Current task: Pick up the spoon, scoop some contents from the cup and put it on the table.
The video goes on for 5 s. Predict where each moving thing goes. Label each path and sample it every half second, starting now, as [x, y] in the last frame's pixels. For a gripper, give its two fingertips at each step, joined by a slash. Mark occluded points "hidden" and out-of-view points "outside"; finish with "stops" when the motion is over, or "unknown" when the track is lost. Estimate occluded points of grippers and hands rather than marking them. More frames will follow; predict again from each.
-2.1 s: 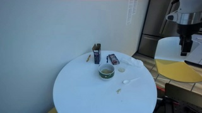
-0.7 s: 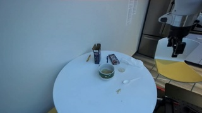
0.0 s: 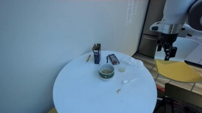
white plastic spoon: [130, 81] [130, 81] [130, 81] [130, 81] [130, 81] [130, 81] [130, 81] [130, 81] [130, 80] [132, 76] [134, 71]
gripper: [158, 51]/[165, 60] [149, 54]/[157, 62] [144, 65]/[155, 71] [140, 71]/[151, 78] [137, 71]/[148, 78] [134, 72]/[144, 79] [132, 73]/[140, 80] [130, 75]/[139, 82] [130, 76]/[134, 80] [131, 78]/[132, 79] [134, 74]/[135, 75]

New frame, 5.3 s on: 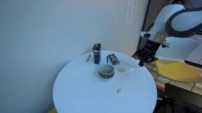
white plastic spoon: [136, 68] [138, 61] [135, 53] [127, 52] [122, 55] [119, 55] [113, 55] [109, 58] [106, 61] [105, 62] [105, 63]
gripper: [139, 65]/[141, 66] [144, 54]/[145, 55] [139, 48]/[140, 49] [131, 44]/[132, 44] [123, 48]/[124, 49] [121, 48]/[122, 49] [114, 49]/[116, 49] [109, 50]/[111, 50] [106, 54]/[107, 55] [104, 56]/[105, 56] [103, 57]/[104, 57]

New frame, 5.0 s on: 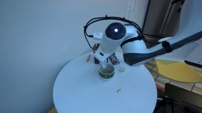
white plastic spoon: [105, 63] [104, 66] [104, 68] hidden hidden hidden hidden [107, 71] stops
gripper: [103, 57]/[104, 57] [102, 60]/[104, 60] [101, 63]/[103, 63] [100, 62]/[101, 62] [101, 62]/[103, 61] [103, 64]/[104, 64] [103, 65]/[105, 64] [104, 65]/[106, 65] [105, 66]/[107, 66] [106, 67]/[107, 67] [105, 67]/[107, 67]

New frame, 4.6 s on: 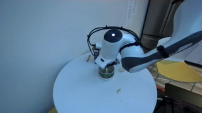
white plastic spoon: [107, 71] [106, 71] [106, 70] [106, 70] [106, 69] [106, 68] [107, 68] [108, 68] [109, 66] [111, 64] [115, 65]
gripper: [105, 67]/[107, 67] [106, 67]/[107, 67] [105, 67]/[107, 67] [105, 64]/[107, 64] [106, 64]/[107, 64] [106, 63]/[108, 64] [107, 63]/[109, 63] [109, 63]/[111, 63] [110, 61]/[112, 61] [112, 59]/[114, 60] [117, 60]/[118, 60]

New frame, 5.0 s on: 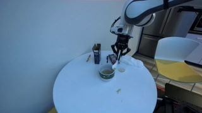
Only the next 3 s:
white plastic spoon: [115, 65] [121, 67] [130, 74] [134, 81] [133, 83] [132, 84] [131, 85]
gripper: [117, 60]/[118, 60] [121, 62]/[123, 63] [130, 69]/[132, 69] [135, 76]/[137, 76] [134, 78]/[135, 79] [132, 80]/[134, 81] [129, 78]/[137, 81]

